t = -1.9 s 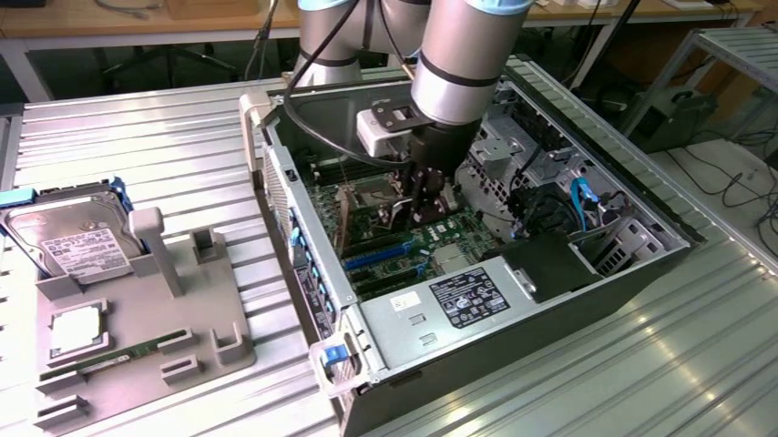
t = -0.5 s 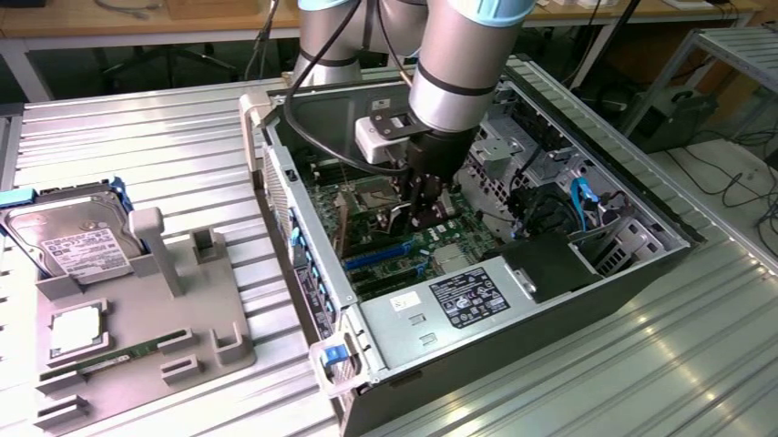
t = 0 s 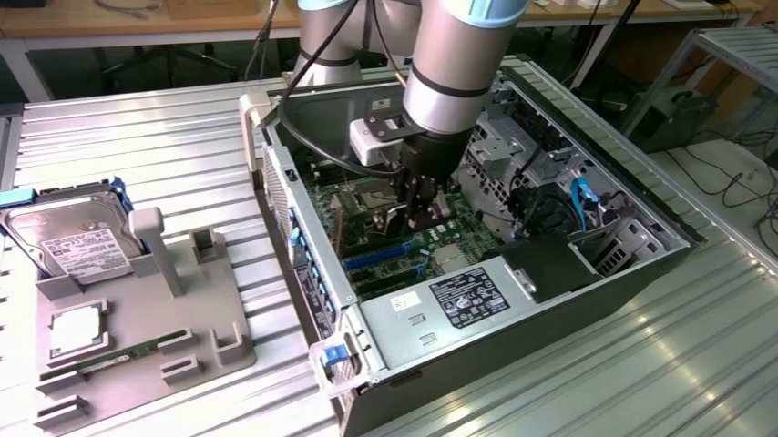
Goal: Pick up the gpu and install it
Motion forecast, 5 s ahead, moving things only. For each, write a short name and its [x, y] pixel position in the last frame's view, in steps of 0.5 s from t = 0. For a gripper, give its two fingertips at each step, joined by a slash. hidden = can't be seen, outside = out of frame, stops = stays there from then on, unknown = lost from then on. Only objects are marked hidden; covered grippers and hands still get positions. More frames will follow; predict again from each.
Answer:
graphics card with black cooler: [388, 226] [386, 228] [383, 231] [382, 232] [381, 233] stops
gripper: [402, 221]/[408, 231] [401, 225]/[407, 235] [397, 227]/[402, 238] [396, 231]/[401, 242] [391, 233]/[397, 244] [387, 236]/[392, 246] stops

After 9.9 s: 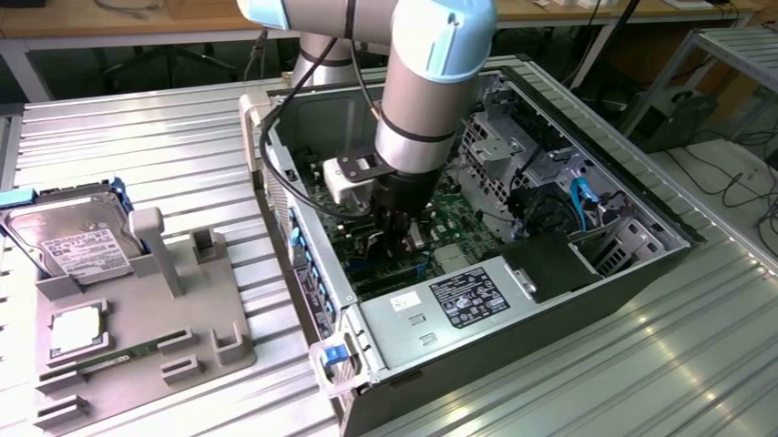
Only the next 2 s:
gripper: [381, 245]/[388, 259] [382, 238]/[390, 253] [384, 229]/[392, 244] [386, 220]/[395, 235] [388, 213]/[397, 229]

